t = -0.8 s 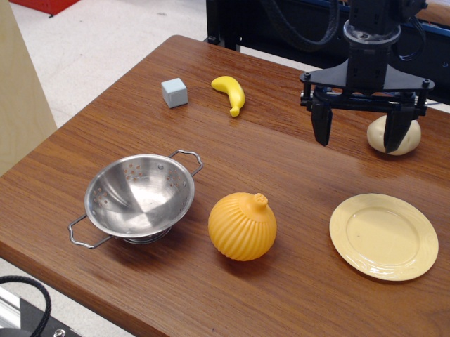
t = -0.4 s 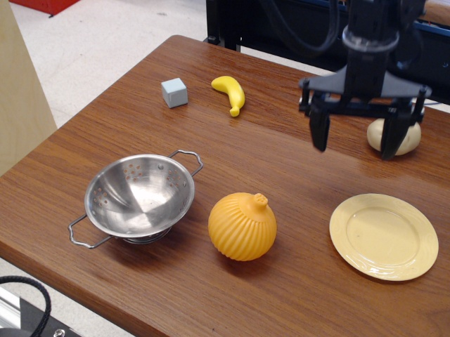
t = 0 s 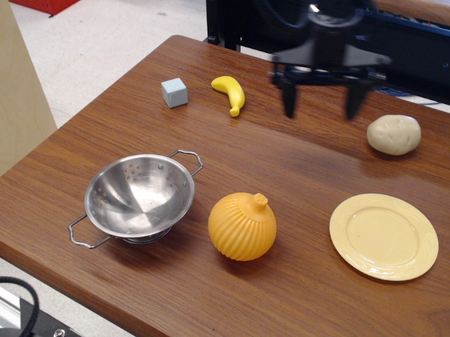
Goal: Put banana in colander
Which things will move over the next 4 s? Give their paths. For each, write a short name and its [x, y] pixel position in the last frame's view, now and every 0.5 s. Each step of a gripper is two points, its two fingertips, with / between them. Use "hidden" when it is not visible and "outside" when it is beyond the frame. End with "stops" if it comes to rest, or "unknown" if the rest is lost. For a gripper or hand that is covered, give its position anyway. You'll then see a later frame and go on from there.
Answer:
yellow toy banana: [231, 93] [231, 93] [231, 93] [233, 92] [239, 91] [241, 90] [222, 89] [170, 105] [114, 132]
black robot gripper: [290, 117]/[350, 119] [249, 88]/[300, 86] [231, 84]/[281, 83] [218, 88]/[263, 88] [231, 100]/[259, 100] [233, 102]/[257, 104] [211, 100]/[238, 103] [159, 113]/[184, 119] [103, 136]/[124, 146]

